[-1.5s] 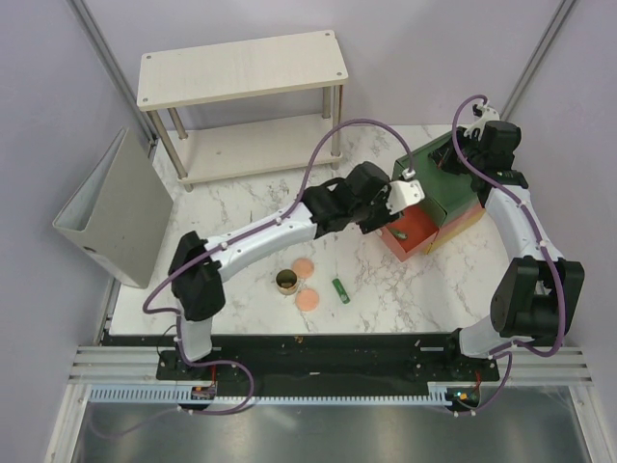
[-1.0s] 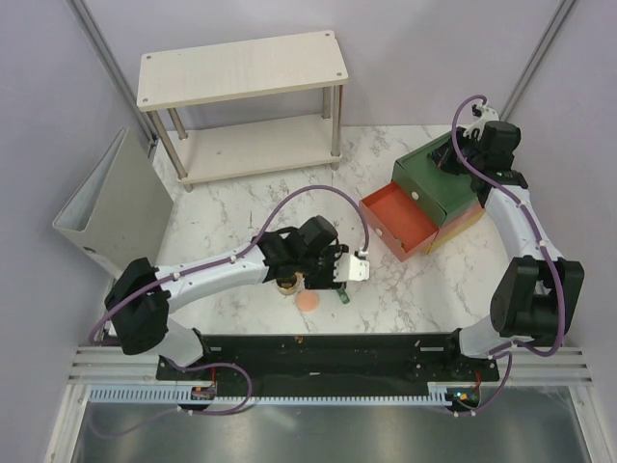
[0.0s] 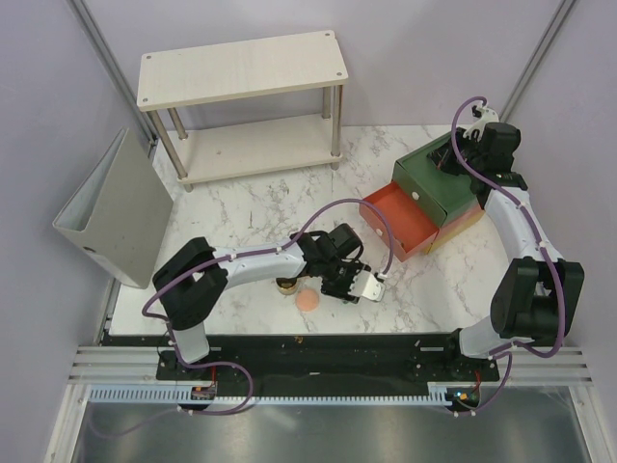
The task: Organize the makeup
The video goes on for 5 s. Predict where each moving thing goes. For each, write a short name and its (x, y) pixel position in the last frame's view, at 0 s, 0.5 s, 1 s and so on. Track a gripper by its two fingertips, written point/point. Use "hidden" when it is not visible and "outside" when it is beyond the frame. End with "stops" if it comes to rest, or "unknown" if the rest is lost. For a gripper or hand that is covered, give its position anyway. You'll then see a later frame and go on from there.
orange-red drawer: (399, 221) (399, 221) (399, 221) (399, 221) (399, 221) (399, 221) (399, 221) (399, 221) (401, 220) (412, 213) (429, 203)
robot's left gripper: (351, 283)/(345, 298) (349, 286)/(343, 300) (347, 292)/(346, 293) (348, 282)/(348, 283) (388, 233)/(388, 234) (405, 216)/(403, 233) (399, 191)/(401, 215) (359, 199)/(372, 227) (373, 216)/(390, 243) (389, 213)/(407, 237) (407, 202)/(426, 225)

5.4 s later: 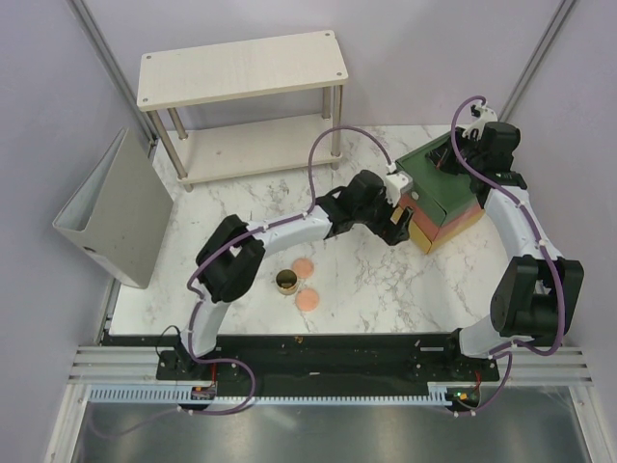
robot's left gripper: (386, 217)/(407, 237) (359, 208)/(377, 203) (378, 235)/(393, 219) (402, 242)/(409, 232) (402, 236)/(407, 228) (401, 231)/(405, 223) (401, 228)/(403, 222) (403, 226)/(403, 224) (401, 229)/(404, 221) (403, 229)/(406, 222) (406, 230)/(408, 225)

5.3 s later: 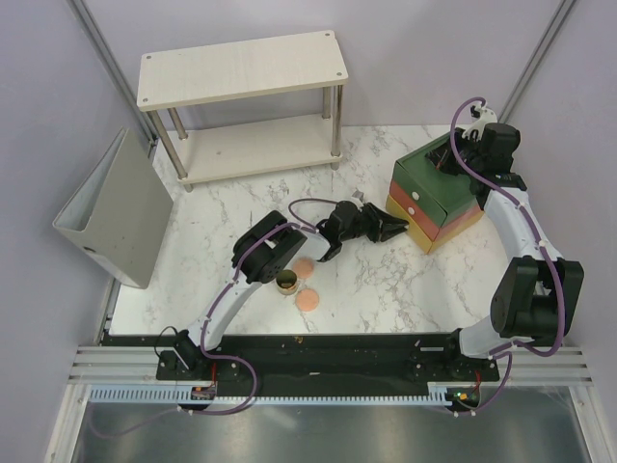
yellow drawer: (428, 216) (415, 223) (393, 235) stops
small gold jar: (286, 282) (286, 282) (286, 282) (286, 282) (286, 282) (286, 282) (286, 282) (287, 281) (288, 276) (309, 251) (358, 237)
robot's left gripper: (406, 230)/(407, 225) (396, 235)/(397, 231) (370, 249)/(372, 245) (362, 251)/(369, 233) (331, 209)/(353, 206) (263, 274)/(293, 274) (269, 279)/(299, 281) (274, 283)/(302, 286) (280, 281)/(299, 284) (291, 254)/(311, 257) (364, 230)/(383, 237)

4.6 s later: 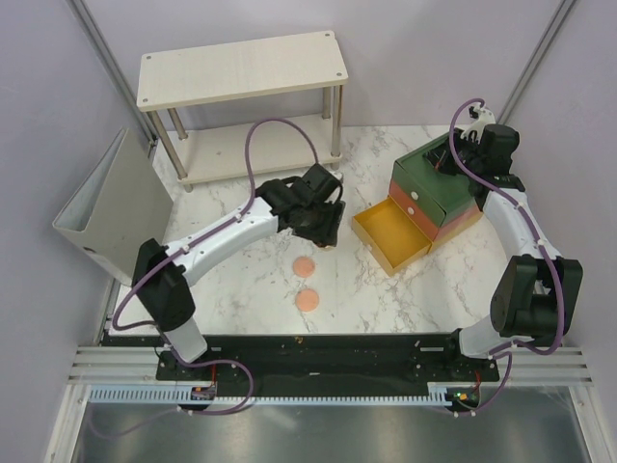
small gold jar: (324, 238) (372, 236) (400, 240) (399, 250) stops
round pink makeup puff: (304, 266) (304, 266) (304, 266) (304, 266) (304, 266) (304, 266) (304, 266) (314, 249) (350, 223) (377, 232) hidden
robot's left gripper: (315, 238)/(335, 244) (378, 230)/(396, 238) (390, 240)/(407, 248) (389, 238)/(411, 250) (332, 207)/(358, 219) (281, 263)/(304, 271) (292, 267)/(313, 274) (305, 266)/(305, 266) (358, 212)/(359, 212) (370, 231)/(389, 236) (347, 226)/(369, 231)

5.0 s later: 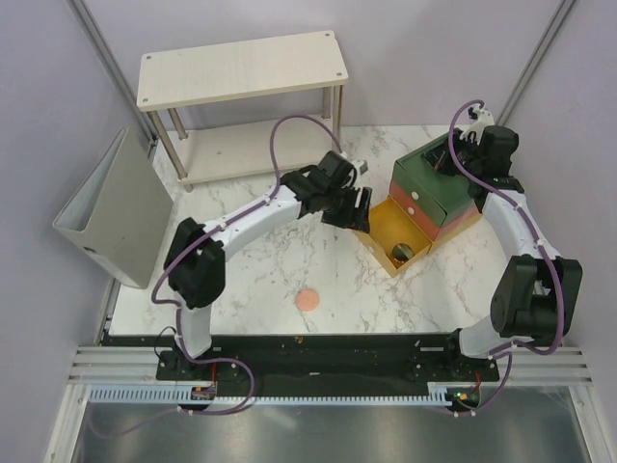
yellow drawer: (392, 236) (392, 236) (392, 236) (392, 236) (392, 236) (392, 236) (392, 236) (396, 235) (409, 228) (425, 217) (429, 215)
round pink makeup puff: (308, 300) (308, 300) (308, 300) (341, 259) (395, 239) (416, 243) (416, 244) (418, 243) (418, 242) hidden hidden
robot's left gripper: (347, 226)/(368, 231) (287, 284)/(309, 289) (299, 297)/(307, 299) (329, 272)/(329, 272) (386, 222)/(389, 222) (368, 223)/(388, 228) (332, 262)/(354, 274) (358, 249)/(378, 263) (377, 239)/(398, 253) (393, 230)/(418, 239) (401, 227)/(424, 231)

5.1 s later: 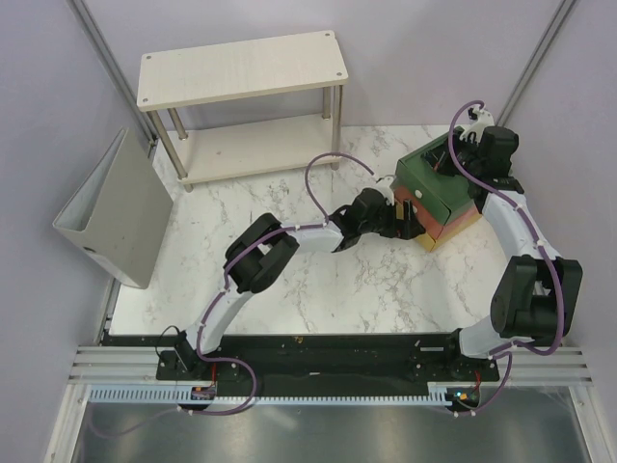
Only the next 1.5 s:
robot's left gripper: (401, 227)/(424, 231) (367, 227)/(391, 239) (281, 208)/(312, 215) (253, 232)/(283, 233)
robot's right gripper: (422, 160)/(422, 160) (422, 160)/(422, 160) (421, 166)/(429, 169) (334, 178)/(363, 173)

